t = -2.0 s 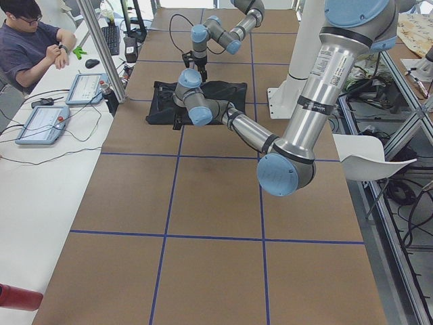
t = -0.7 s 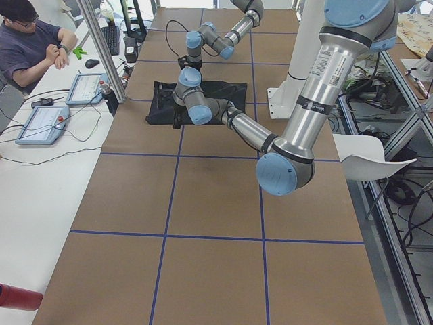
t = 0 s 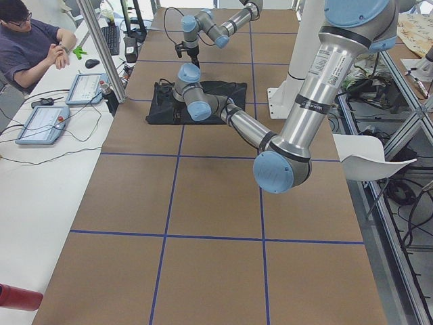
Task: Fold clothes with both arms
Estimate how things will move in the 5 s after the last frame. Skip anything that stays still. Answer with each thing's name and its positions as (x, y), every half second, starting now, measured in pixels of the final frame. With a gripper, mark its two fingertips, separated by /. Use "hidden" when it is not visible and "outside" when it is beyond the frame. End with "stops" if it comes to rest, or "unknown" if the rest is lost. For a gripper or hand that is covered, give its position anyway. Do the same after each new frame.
robot's left gripper: (174, 123)/(174, 107) (172, 113)/(173, 97) (176, 108)/(177, 91) (198, 112)/(197, 95) (225, 114)/(222, 98) (239, 120)/(235, 105) (246, 122)/(242, 107) (249, 123)/(246, 109) stops
robot's right gripper: (199, 71)/(195, 62) (198, 72)/(195, 63) (206, 74)/(206, 66) (217, 64)/(217, 57) (220, 60)/(221, 55) (223, 59)/(223, 56) stops

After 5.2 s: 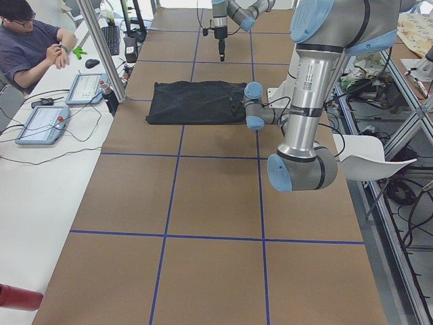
robot's left gripper: (247, 118)/(246, 113) (246, 113)/(246, 112) (246, 110)/(246, 109) stops
robot's right gripper: (224, 60)/(224, 57) (224, 61)/(226, 58) (229, 70)/(232, 65) (236, 77)/(240, 70) (237, 82)/(240, 74) (238, 86)/(240, 77) (239, 86)/(241, 77) (239, 87)/(241, 78) (241, 88)/(243, 79) stops

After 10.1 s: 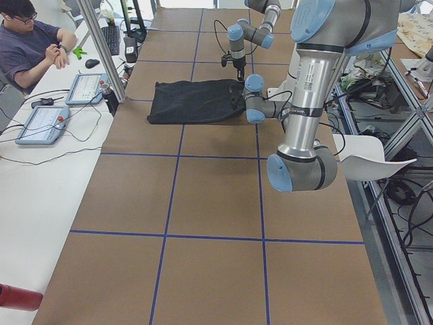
black garment: (198, 102) (201, 102) (203, 100) (200, 100) (195, 99) (191, 99) (189, 99) (187, 100) stops
robot's left gripper: (246, 108)/(246, 107) (250, 103)/(250, 102) (256, 101)/(256, 100) (246, 91)/(246, 90) (217, 83)/(216, 82) (189, 88)/(189, 87) (177, 93)/(177, 92) (174, 98)/(173, 97) (169, 100)/(168, 99) (167, 97)/(166, 95) (167, 98)/(162, 85)
robot's right gripper: (244, 83)/(245, 82) (251, 77)/(251, 77) (256, 75)/(256, 74) (243, 67)/(244, 66) (224, 59)/(224, 59) (206, 62)/(206, 61) (194, 63)/(194, 63) (186, 67)/(187, 67) (183, 70)/(183, 69) (181, 70)/(181, 69) (174, 65)/(180, 61)

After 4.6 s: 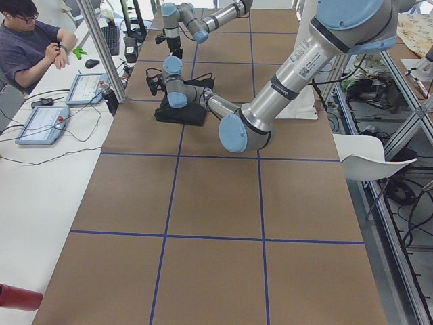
robot's left gripper: (167, 97)/(165, 92) (167, 98)/(161, 84) (165, 104)/(159, 89) (167, 112)/(161, 98) (169, 115)/(162, 101) (169, 116)/(163, 102) stops
robot's right gripper: (179, 68)/(180, 68) (175, 68)/(182, 63) (181, 77)/(185, 70) (183, 78)/(182, 70) (191, 83)/(188, 75) (192, 84)/(189, 80) (189, 83)/(187, 78) (189, 84)/(187, 80) (189, 84)/(188, 82) (186, 82)/(186, 82) (183, 79)/(183, 79)

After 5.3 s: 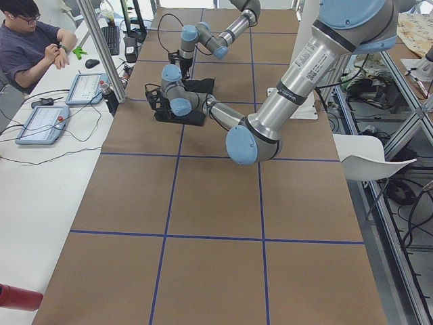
robot's left gripper: (170, 118)/(163, 104) (170, 118)/(163, 104) (170, 118)/(163, 104) (170, 118)/(163, 104) (170, 118)/(163, 104) (170, 118)/(164, 104) (170, 117)/(163, 103) (170, 116)/(163, 102) (168, 117)/(163, 102) (160, 136)/(160, 120) (150, 170)/(157, 153)
robot's right gripper: (185, 81)/(185, 81) (187, 84)/(185, 79) (188, 86)/(185, 79) (188, 87)/(186, 81) (188, 86)/(187, 84) (187, 84)/(187, 84) (181, 78)/(181, 78) (179, 76)/(179, 76) (179, 66)/(178, 63) (183, 39)/(183, 30) (185, 23)/(186, 15)

